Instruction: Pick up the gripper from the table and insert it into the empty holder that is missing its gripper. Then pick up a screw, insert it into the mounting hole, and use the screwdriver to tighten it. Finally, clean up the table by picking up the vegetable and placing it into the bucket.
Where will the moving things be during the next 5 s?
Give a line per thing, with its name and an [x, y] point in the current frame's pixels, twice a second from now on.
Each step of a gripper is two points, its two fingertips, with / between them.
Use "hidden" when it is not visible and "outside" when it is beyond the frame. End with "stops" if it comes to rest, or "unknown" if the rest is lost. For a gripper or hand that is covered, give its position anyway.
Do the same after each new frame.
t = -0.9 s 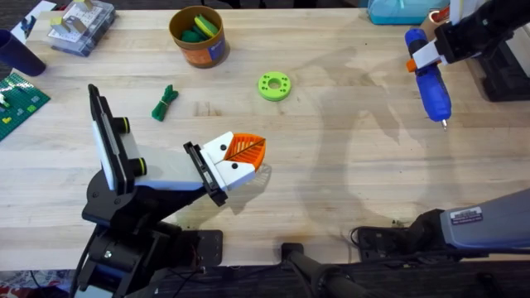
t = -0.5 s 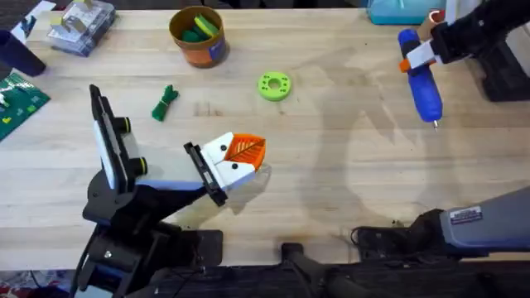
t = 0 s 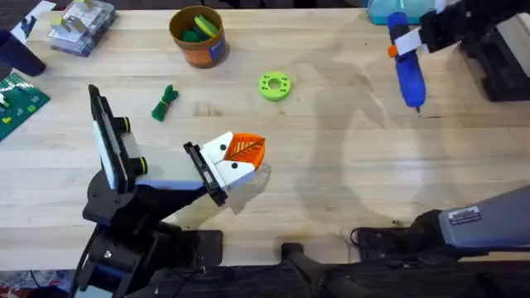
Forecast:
blue electric screwdriver: [407, 60] [441, 40] [493, 54] [424, 48] [351, 41] [285, 37] [248, 47] [221, 57] [215, 62] [211, 66] [209, 70]
robot's right gripper: [396, 51]/[397, 51] [428, 13]/[429, 12] [478, 17]/[480, 16] [428, 14]/[431, 13] [342, 9]/[344, 8] [264, 12]/[265, 9] [227, 24]/[228, 22] [199, 52]/[200, 49] [192, 62]/[193, 60] [191, 64]/[192, 62] [191, 67]/[192, 64]

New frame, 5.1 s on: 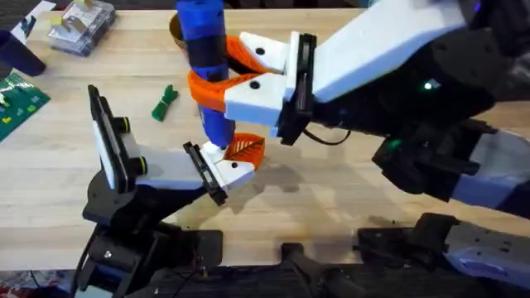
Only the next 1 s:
blue electric screwdriver: [209, 70] [205, 51] [225, 21]
robot's right gripper: [191, 67]/[191, 64] [182, 44]/[183, 41] outside

